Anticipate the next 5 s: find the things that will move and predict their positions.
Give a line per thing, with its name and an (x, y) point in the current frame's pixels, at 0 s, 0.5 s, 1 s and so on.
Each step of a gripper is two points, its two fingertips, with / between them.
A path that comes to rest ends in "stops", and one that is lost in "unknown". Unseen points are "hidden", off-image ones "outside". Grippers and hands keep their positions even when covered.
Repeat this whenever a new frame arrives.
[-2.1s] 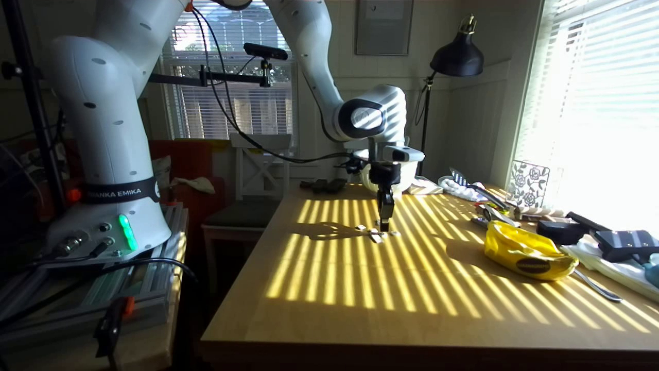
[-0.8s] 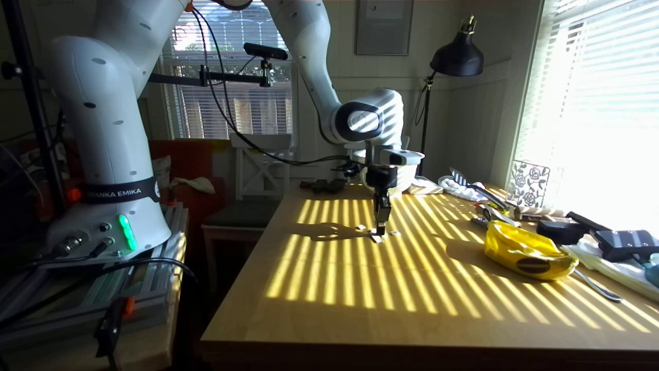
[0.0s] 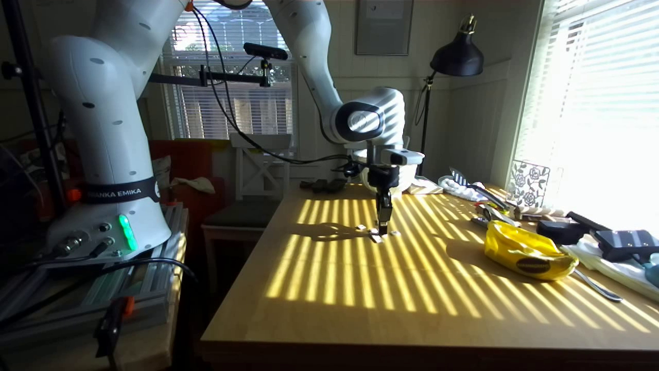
gripper: (383, 233)/(383, 233) (384, 233)/(384, 233) (382, 230)/(382, 230) (380, 225)/(380, 225) (382, 226)/(382, 226) (386, 226)/(386, 226) (386, 226)/(386, 226) (385, 224)/(385, 224) (380, 223)/(380, 223) stops

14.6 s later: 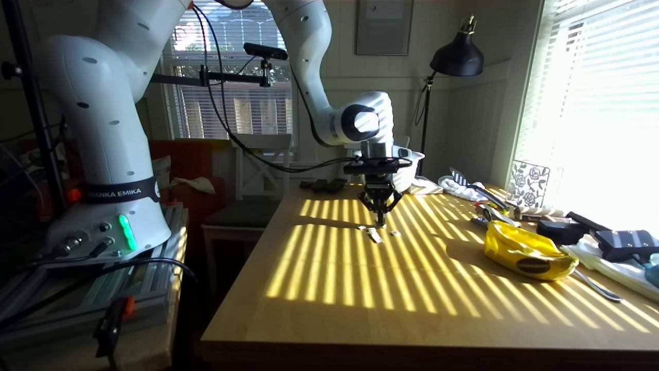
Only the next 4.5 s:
gripper: (383, 224)/(382, 224) (384, 224)/(384, 224) (384, 219)/(384, 219) (386, 212)/(386, 212) (388, 207)/(388, 207) (390, 203)/(389, 203) (390, 195)/(390, 195) (391, 184)/(390, 184) (387, 174)/(386, 174) (383, 168)/(376, 165)

